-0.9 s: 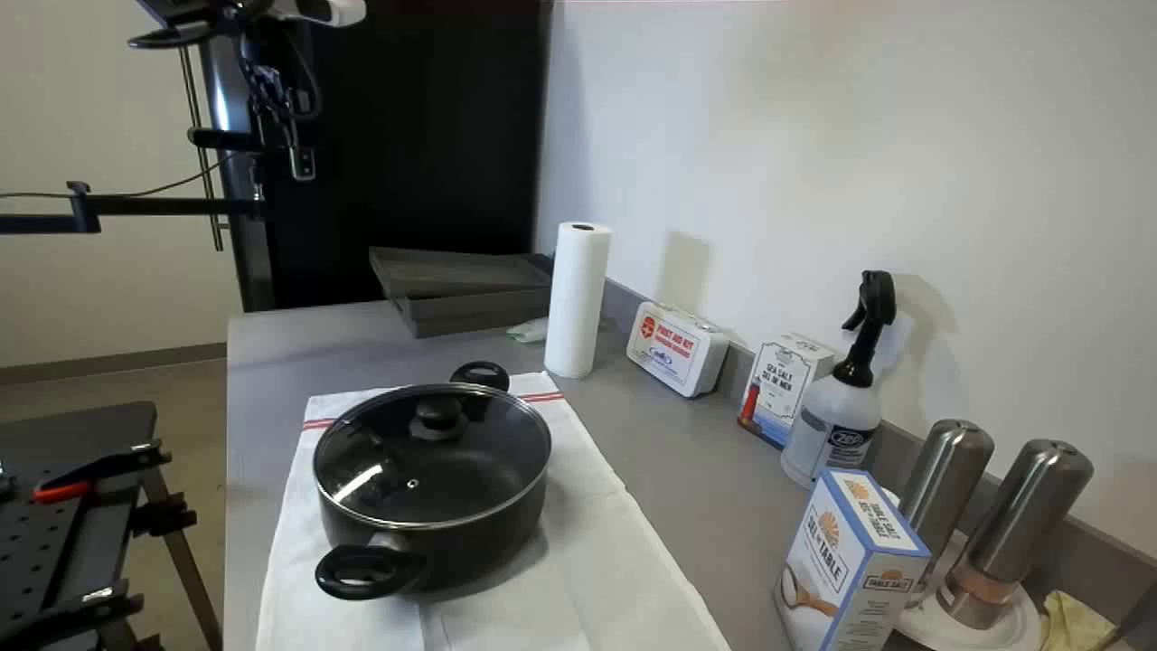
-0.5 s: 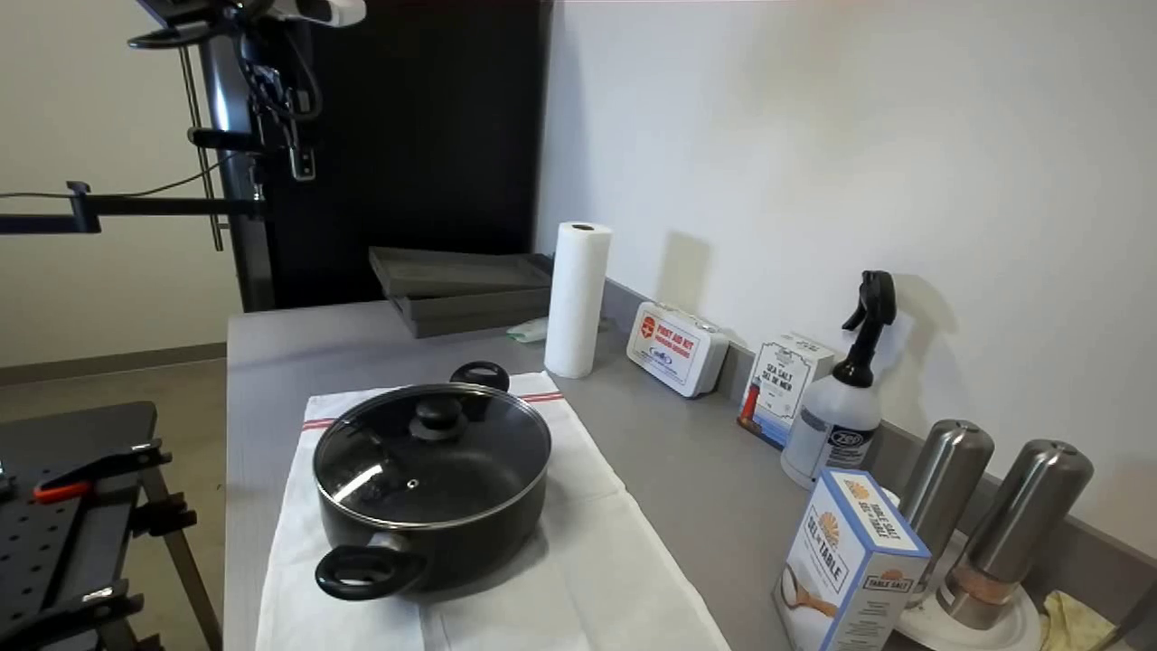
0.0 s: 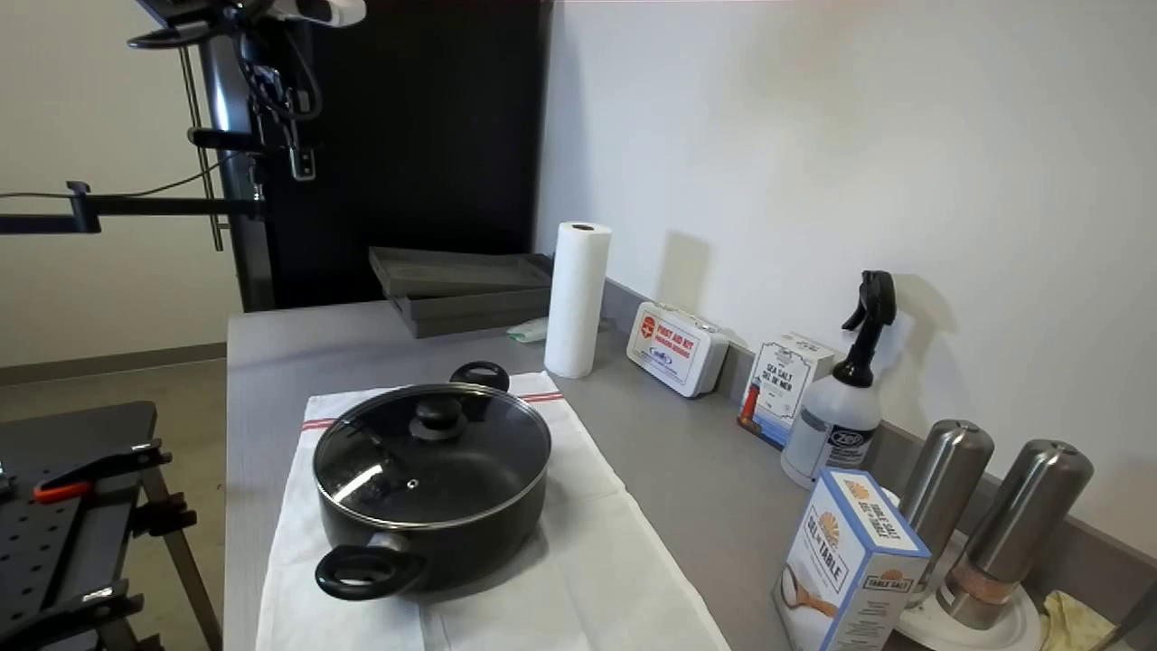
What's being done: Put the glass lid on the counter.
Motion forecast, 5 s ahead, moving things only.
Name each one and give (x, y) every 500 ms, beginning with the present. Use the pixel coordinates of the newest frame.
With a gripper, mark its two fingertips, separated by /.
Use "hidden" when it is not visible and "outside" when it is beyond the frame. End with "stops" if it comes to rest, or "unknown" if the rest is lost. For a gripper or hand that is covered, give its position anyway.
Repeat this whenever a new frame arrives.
gripper: (307, 179)/(278, 149) (307, 179)/(278, 149) (307, 179)/(278, 149) (317, 203)/(295, 175) (347, 247)/(341, 222) (344, 275)/(359, 250) (343, 308)/(378, 281) (352, 356)/(400, 326) (371, 397)/(422, 363) (392, 422)/(442, 386) (404, 433)/(450, 397)

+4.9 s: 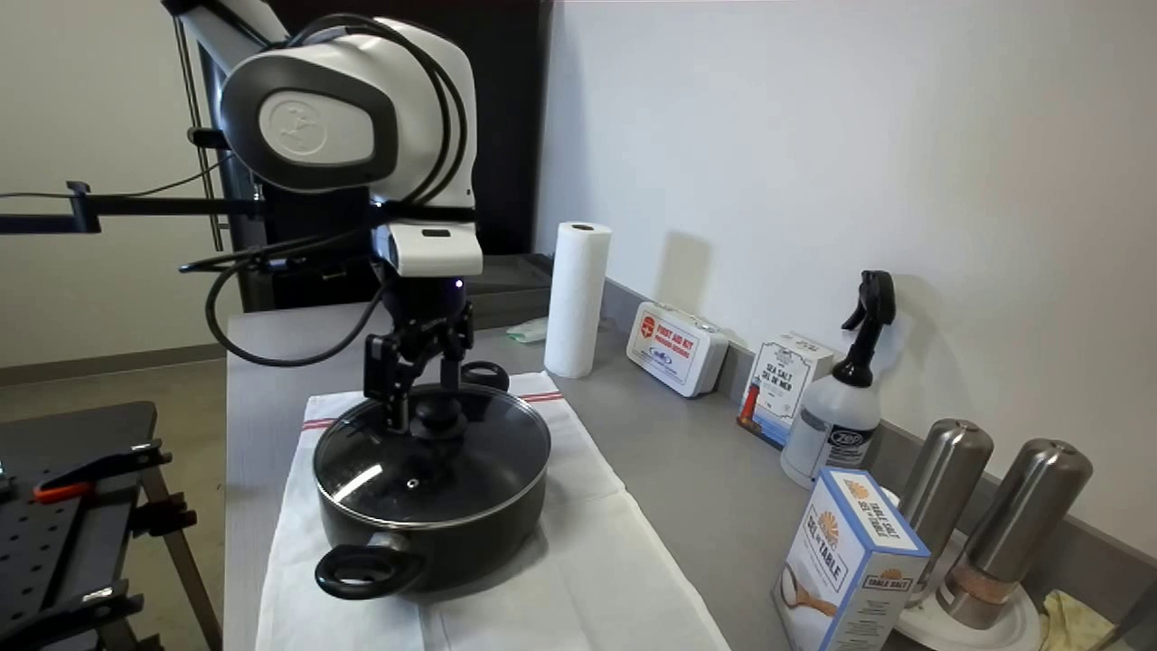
glass lid with black knob: (432, 452) (432, 452) (432, 446) (425, 415) (402, 371) (377, 344) (377, 352) (390, 370) (405, 379) stops
gripper: (400, 431)/(449, 394) (422, 426)/(447, 405) (423, 423)/(447, 403) (420, 385)/(440, 367) (398, 344)/(411, 330) (372, 315)/(377, 304) (375, 322)/(374, 313) (395, 358)/(394, 349) (411, 370)/(409, 357) stops

